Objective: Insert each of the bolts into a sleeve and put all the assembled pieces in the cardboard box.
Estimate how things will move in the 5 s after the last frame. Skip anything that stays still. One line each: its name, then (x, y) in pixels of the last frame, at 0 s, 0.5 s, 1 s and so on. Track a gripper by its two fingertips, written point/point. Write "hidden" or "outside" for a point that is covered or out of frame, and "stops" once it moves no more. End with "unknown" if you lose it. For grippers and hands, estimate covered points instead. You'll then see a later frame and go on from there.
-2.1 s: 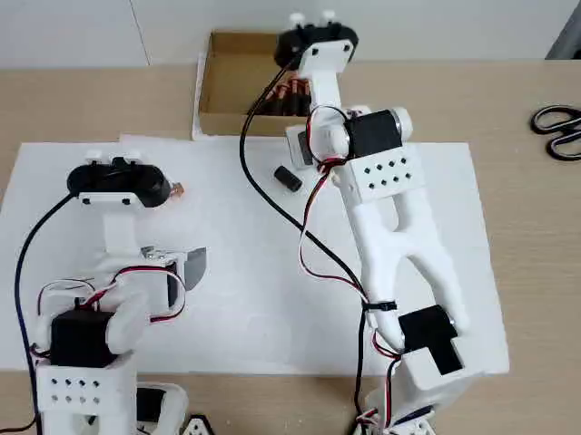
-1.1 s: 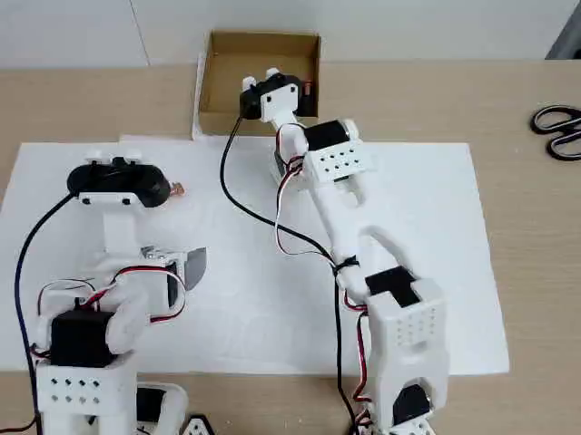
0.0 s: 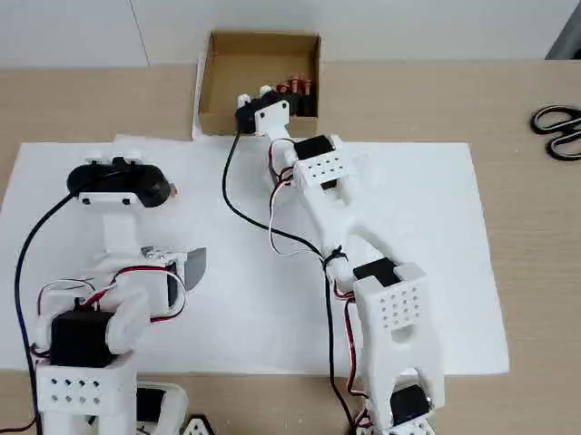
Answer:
left gripper: (151, 246)/(205, 247) (151, 246)/(205, 247) (151, 246)/(205, 247) (151, 246)/(205, 247) (151, 246)/(205, 247) (151, 246)/(205, 247) (151, 246)/(205, 247) (141, 227)/(199, 237) (144, 211)/(188, 226) (148, 195)/(177, 215) (150, 182)/(169, 203)
right gripper: (281, 188)/(303, 175) (301, 181)/(319, 174) (313, 192)/(330, 188) (313, 208)/(330, 204) (312, 208)/(330, 204) (310, 208)/(327, 204) (310, 208)/(328, 204) (319, 208)/(336, 204) (327, 204)/(344, 200) (335, 201)/(353, 197) (340, 199)/(357, 195)

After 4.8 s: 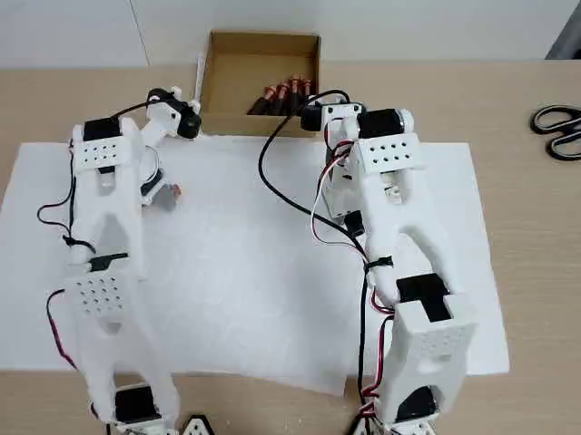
copper bolt: (153, 198) hidden hidden hidden (136, 132) (155, 154) (178, 174) (221, 183) (253, 194) (267, 198) (273, 205)
left gripper: (150, 186)/(171, 208) (152, 177)/(168, 195) (153, 168)/(164, 181) (147, 154)/(157, 163) (129, 132)/(143, 137) (148, 153)/(163, 153) (172, 171)/(188, 169) (212, 181)/(230, 179) (245, 191)/(263, 189) (259, 195)/(278, 193) (266, 202)/(284, 201)
right gripper: (340, 198)/(358, 195) (340, 199)/(357, 195) (339, 199)/(356, 196) (342, 195)/(360, 192) (352, 186)/(371, 181) (329, 205)/(347, 198) (308, 227)/(324, 218) (291, 257)/(308, 247) (277, 262)/(296, 252) stops

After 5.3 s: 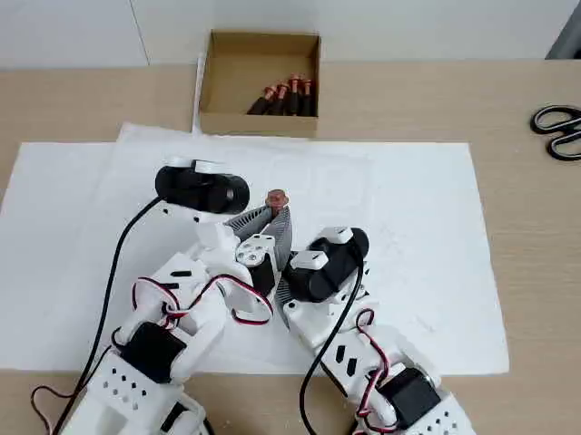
copper bolt: (276, 209) (274, 221) (274, 232) (275, 241) (279, 246) (281, 208) (283, 160) (286, 111) hidden hidden hidden
left gripper: (270, 207)/(287, 207) (268, 218)/(286, 217) (267, 229)/(285, 229) (269, 237)/(287, 239) (273, 242)/(291, 245) (235, 243)/(263, 245) (187, 242)/(227, 244) (139, 242)/(191, 242) (131, 245)/(185, 245) (133, 248)/(186, 249) (133, 249)/(186, 248)
right gripper: (278, 265)/(297, 254) (279, 265)/(298, 254) (278, 265)/(297, 254) (278, 264)/(297, 253) (279, 264)/(298, 253) (278, 222)/(297, 212) (278, 170)/(297, 160) (277, 118)/(296, 108) (259, 104)/(277, 95) (237, 99)/(254, 92) (223, 104)/(241, 96)

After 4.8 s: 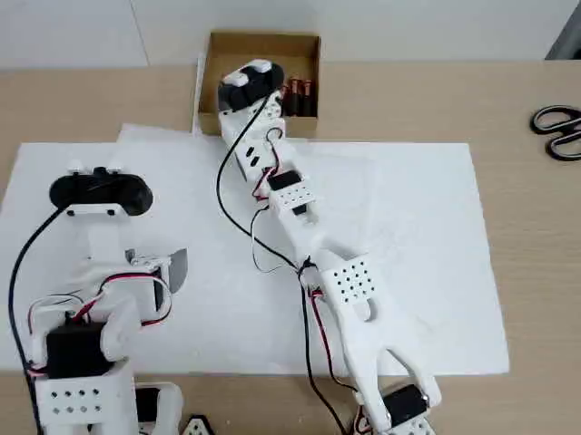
left gripper: (133, 249)/(186, 248) (133, 249)/(186, 248) (131, 249)/(185, 248) (121, 250)/(179, 248) (110, 251)/(173, 248) (109, 251)/(172, 248) (121, 250)/(179, 247) (134, 249)/(186, 247) (147, 255)/(194, 253) (151, 264)/(197, 263) (152, 266)/(198, 266)
right gripper: (224, 102)/(241, 95) (221, 103)/(243, 94) (231, 88)/(263, 77) (282, 55)/(325, 47) (333, 22)/(387, 18) (365, 36)/(425, 33) (370, 119)/(426, 116) (375, 202)/(426, 199) (377, 255)/(426, 253) (385, 257)/(433, 258) (387, 265)/(433, 268)

